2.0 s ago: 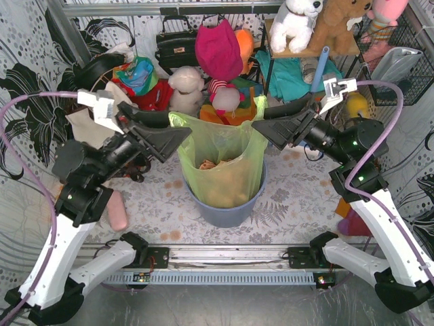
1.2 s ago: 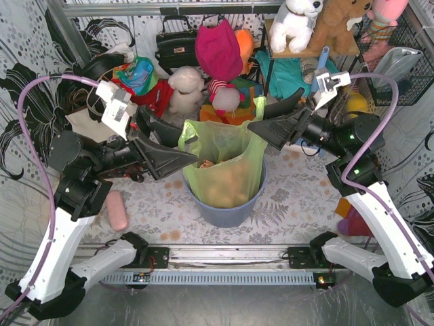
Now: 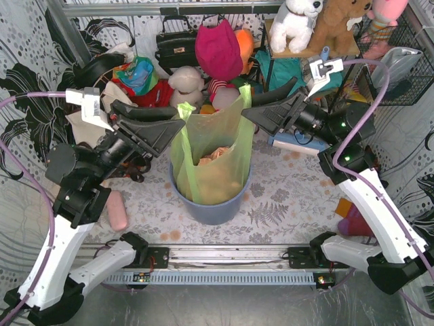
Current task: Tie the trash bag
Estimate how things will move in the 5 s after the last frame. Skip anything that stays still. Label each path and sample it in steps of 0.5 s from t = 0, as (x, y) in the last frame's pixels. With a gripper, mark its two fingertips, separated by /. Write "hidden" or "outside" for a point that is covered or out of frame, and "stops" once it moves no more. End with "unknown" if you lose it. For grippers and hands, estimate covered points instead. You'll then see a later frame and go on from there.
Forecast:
green plastic trash bag: (212, 152) (210, 152) (211, 152) (211, 152) (212, 152) (217, 149) (236, 146) (255, 147) stops
blue trash bin: (210, 181) (210, 181) (210, 181) (210, 181) (210, 181) (214, 178) (234, 174) (255, 173) stops
robot's left gripper: (174, 109)/(183, 120) (175, 109)/(183, 120) (181, 112)/(187, 127) (183, 127)/(188, 142) (201, 118)/(203, 130) (195, 103)/(192, 122) (196, 95)/(194, 114) (207, 87)/(207, 101) (223, 114)/(220, 125) (253, 121)/(250, 130) (254, 102)/(251, 114)
robot's right gripper: (244, 110)/(246, 99) (229, 110)/(229, 102) (235, 113)/(227, 102) (236, 112)/(227, 101) (231, 115)/(222, 105) (234, 90)/(225, 79) (264, 99)/(260, 82) (254, 102)/(258, 92) (266, 104)/(272, 93) (272, 106)/(279, 95) (272, 106)/(279, 95)

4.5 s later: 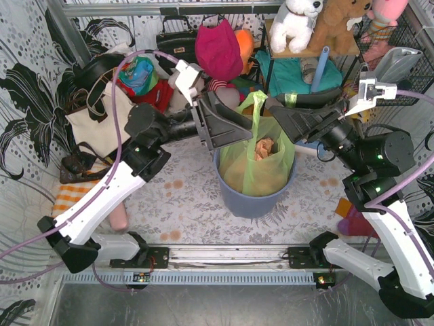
green plastic trash bag: (256, 149) (256, 149) (253, 146) (247, 143) (247, 149) (249, 153) (250, 154) (250, 154) (250, 154) (250, 155) (240, 157)
blue trash bin: (255, 173) (255, 173) (253, 175) (249, 178) (249, 179) (249, 179) (249, 179) (249, 179) (249, 179) (248, 179) (238, 180)
robot's left gripper: (253, 121)/(250, 131) (254, 103)/(251, 114) (240, 84)/(239, 100) (209, 67)/(209, 80) (208, 85)/(207, 98) (204, 72)/(204, 83) (185, 120)/(197, 119) (193, 145)/(204, 142) (201, 164)/(211, 163) (209, 169)/(212, 169) (199, 170)/(200, 170)
robot's right gripper: (272, 106)/(279, 95) (272, 106)/(279, 95) (264, 94)/(269, 83) (263, 87)/(266, 75) (263, 105)/(265, 93) (255, 101)/(258, 92) (272, 114)/(280, 103) (304, 127)/(316, 129) (293, 166)/(306, 169) (286, 170)/(291, 172) (273, 167)/(274, 167)

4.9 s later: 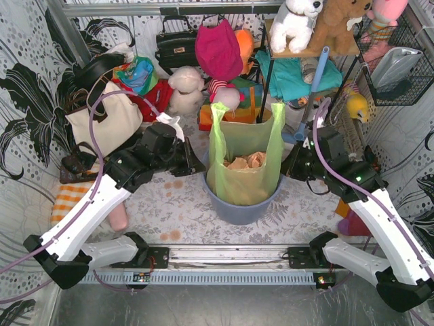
green plastic trash bag: (245, 158) (229, 155) stops
blue trash bin: (242, 181) (229, 179) stops
robot's left gripper: (203, 169)/(205, 169) (189, 172)/(192, 172) (176, 163)/(186, 162) (155, 116)/(166, 117) (229, 83)/(232, 90) (222, 108)/(215, 120) (236, 142)/(229, 151) (222, 122)/(225, 135) (227, 111)/(233, 127) (230, 118)/(230, 139) (235, 158)/(233, 174)
robot's right gripper: (277, 168)/(278, 168) (263, 162)/(264, 162) (274, 129)/(284, 130) (264, 107)/(273, 105) (262, 100)/(275, 89) (256, 100)/(269, 88) (255, 98)/(269, 86) (251, 95)/(265, 81) (252, 95)/(255, 90) (258, 96)/(258, 96) (259, 96)/(259, 96)

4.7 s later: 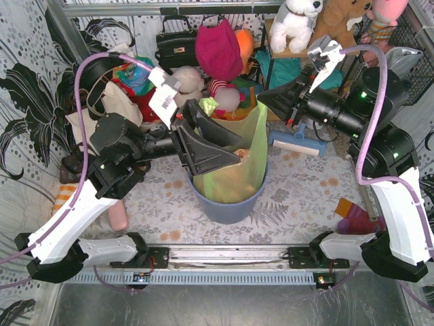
robot's left gripper: (240, 139)/(238, 157) (243, 171)/(245, 187) (231, 133)/(247, 149) (233, 124)/(251, 150) (246, 118)/(263, 144) (251, 121)/(259, 134) (255, 128)/(255, 128) (251, 134)/(251, 134) (252, 137)/(252, 137) stops
robot's right gripper: (259, 95)/(259, 95) (260, 96)/(260, 96) (259, 97)/(259, 97) (251, 112)/(251, 112) (247, 123)/(247, 123) (246, 127)/(246, 127) (247, 127)/(248, 116) (227, 107)/(230, 89) (215, 111)/(212, 95) (213, 114)/(209, 100) (209, 113)/(206, 102)

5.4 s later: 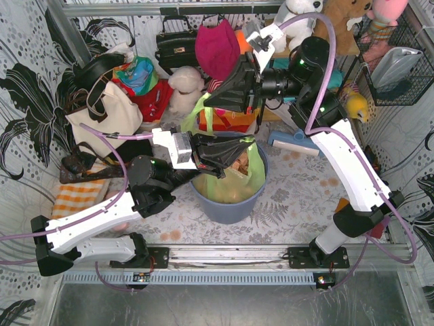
robot's left gripper: (252, 137)/(252, 137) (248, 130)/(248, 130) (240, 126)/(240, 126) (236, 126)/(236, 126) (240, 137)/(240, 137) (240, 144)/(240, 144) (241, 148)/(241, 148) (244, 151)/(244, 151) (245, 152)/(245, 152) (247, 152)/(247, 152) (248, 148)/(248, 148)
robot's right gripper: (205, 101)/(205, 101) (207, 88)/(207, 88) (226, 95)/(226, 95) (236, 112)/(236, 112) (233, 104)/(240, 97) (236, 124)/(244, 102) (246, 148)/(251, 115) (241, 127)/(244, 111) (239, 121)/(241, 112) (241, 115)/(243, 107) (243, 111)/(243, 111)

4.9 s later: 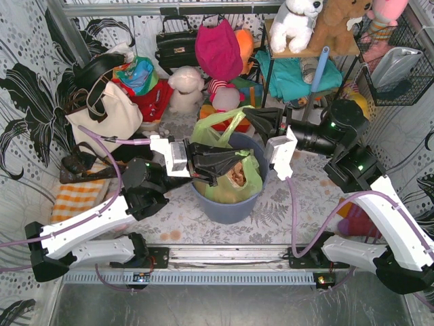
green plastic trash bag: (227, 158) (229, 156) (228, 159) (226, 164) (225, 166) (225, 167) (226, 166) stops
robot's left gripper: (248, 150)/(248, 150) (248, 138)/(248, 138) (246, 134)/(246, 134) (238, 133)/(238, 133) (236, 131)/(236, 131) (234, 129)/(234, 129) (231, 125)/(231, 125) (230, 125)/(230, 125) (232, 127)/(232, 127) stops
robot's right gripper: (242, 112)/(242, 112) (240, 101)/(240, 101) (247, 112)/(247, 112) (248, 138)/(248, 138) (250, 151)/(250, 151) (236, 155)/(236, 155) (221, 154)/(221, 154) (219, 150)/(219, 150) (222, 145)/(222, 145) (212, 145)/(212, 145) (222, 133)/(222, 133)

